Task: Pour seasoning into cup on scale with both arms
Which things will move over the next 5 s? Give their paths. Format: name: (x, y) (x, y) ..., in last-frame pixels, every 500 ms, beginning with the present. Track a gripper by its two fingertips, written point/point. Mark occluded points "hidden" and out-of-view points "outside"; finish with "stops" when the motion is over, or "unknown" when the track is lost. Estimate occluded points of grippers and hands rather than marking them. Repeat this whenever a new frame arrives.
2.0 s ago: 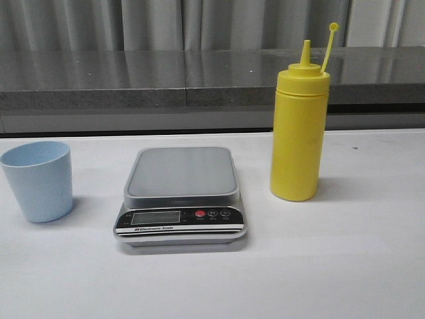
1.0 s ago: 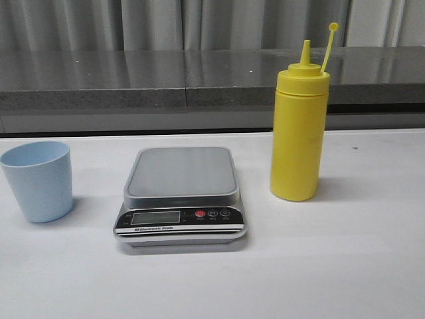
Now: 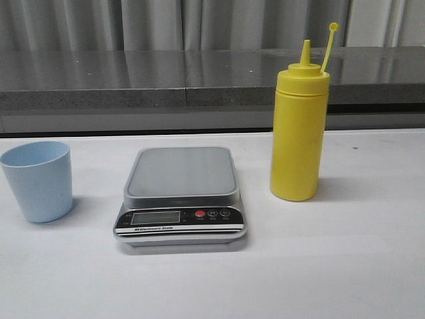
light blue cup: (39, 181) (39, 181) (39, 181) (39, 181) (39, 181) (39, 181) (41, 181) (60, 120) (132, 91) (174, 123) (179, 141)
robot's left gripper: outside outside outside outside outside/(27, 147) outside/(31, 175) (10, 175)/(18, 175) (26, 110)/(29, 109) (94, 64)/(97, 63) (156, 100)/(158, 100) (157, 115)/(165, 115)

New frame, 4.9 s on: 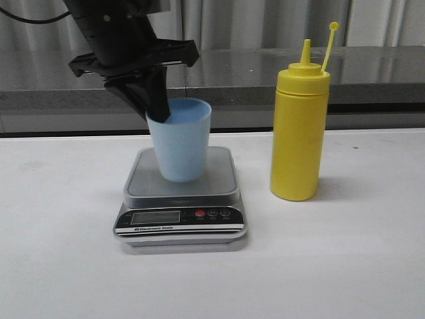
robot's left gripper: (159, 115)/(163, 115) (156, 107)/(171, 106) (147, 67)/(162, 67) (48, 30)/(48, 30) outside outside outside outside outside stops
robot's right gripper: outside outside outside outside outside outside outside outside outside outside (409, 50)/outside

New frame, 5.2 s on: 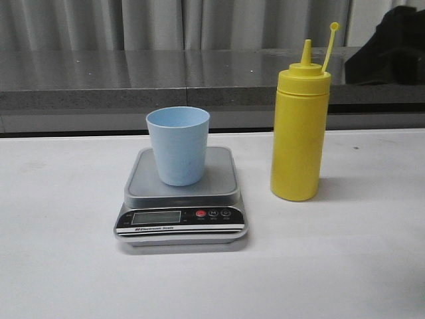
yellow squeeze bottle: (299, 129) (299, 129) (299, 129) (299, 129) (298, 129) (296, 121) (291, 82) (292, 75) (285, 75) (275, 62) (270, 52)
robot's right gripper: (366, 75)/(422, 77) (314, 111)/(361, 109) (294, 130)/(338, 127) (271, 111)/(313, 108) (265, 120)/(304, 117) (268, 120)/(301, 117) (254, 70)/(287, 64) (261, 82)/(284, 57) (264, 93)/(267, 57) (247, 74)/(236, 35) (250, 75)/(239, 36)

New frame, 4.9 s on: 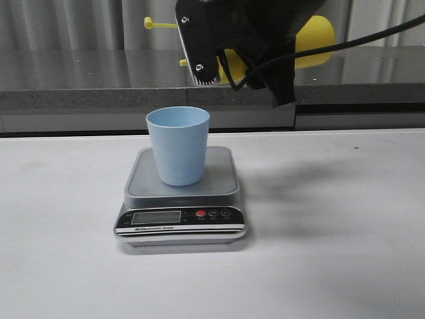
yellow squeeze bottle: (268, 52) (280, 52) (297, 13) (307, 43) (318, 74) (317, 99) (310, 121) (308, 131) stops
robot's right gripper: (250, 75)/(238, 36) (255, 69)/(262, 30) (256, 16)/outside (275, 41)/(308, 23) (288, 58)/(320, 51) (284, 101)/(314, 96) (278, 116)/(307, 113) (273, 112)/(310, 108) (294, 115)/(334, 111) (349, 76)/(378, 74) (424, 52)/(424, 52)

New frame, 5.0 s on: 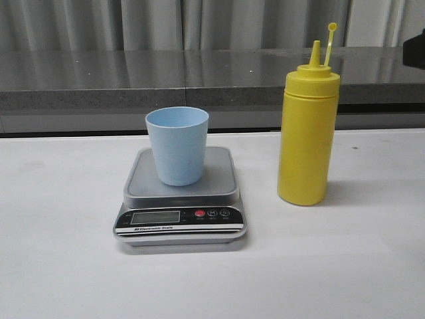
robot's right gripper: (424, 52)/(424, 52) outside outside outside outside outside outside outside stops

